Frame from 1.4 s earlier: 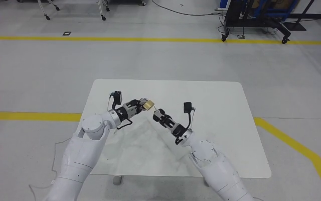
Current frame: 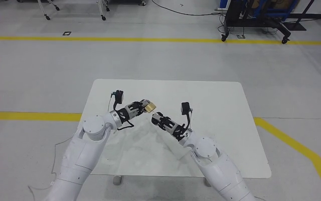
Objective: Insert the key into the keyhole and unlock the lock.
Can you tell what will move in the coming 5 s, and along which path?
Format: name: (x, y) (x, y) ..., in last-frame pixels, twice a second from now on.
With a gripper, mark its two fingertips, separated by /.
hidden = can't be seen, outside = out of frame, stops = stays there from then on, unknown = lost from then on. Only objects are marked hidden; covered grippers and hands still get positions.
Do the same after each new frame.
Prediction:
small silver key: (154, 113) (154, 113) (155, 113) (154, 113) (153, 113) (154, 112) (153, 111) (152, 110) stops
robot's left gripper: (150, 102)/(150, 102) (151, 103)/(151, 103) (153, 104)/(153, 104) (153, 104)/(153, 103) (151, 103)/(151, 102) (151, 102)/(151, 101) (150, 99)/(150, 99) (148, 98)/(148, 98) (147, 94)/(147, 94) (147, 96)/(147, 96) (150, 97)/(150, 97)
robot's right gripper: (153, 114)/(153, 114) (153, 114)/(153, 114) (153, 112)/(153, 113) (154, 110)/(154, 113) (155, 111)/(155, 112) (155, 109)/(155, 110) (155, 109)/(155, 109) (162, 101)/(158, 109) (167, 100)/(151, 124) (153, 107)/(146, 117) (151, 109)/(147, 114)

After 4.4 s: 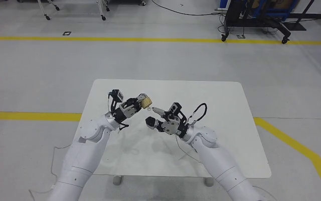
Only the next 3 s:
brass padlock: (145, 101) (147, 102) (148, 103) (151, 102) (152, 104) (163, 114) (167, 121)
small silver key: (149, 108) (150, 109) (152, 109) (156, 107) (159, 107) (169, 119) (172, 126)
robot's left gripper: (147, 95)/(147, 95) (149, 97)/(149, 97) (151, 98)/(151, 98) (152, 98)/(152, 98) (151, 98)/(151, 98) (162, 111)/(162, 111) (168, 117)/(168, 117)
robot's right gripper: (155, 106)/(146, 120) (151, 108)/(146, 116) (151, 108)/(151, 108) (157, 104)/(157, 104) (168, 97)/(157, 110) (200, 92)/(181, 106) (200, 92)/(181, 106)

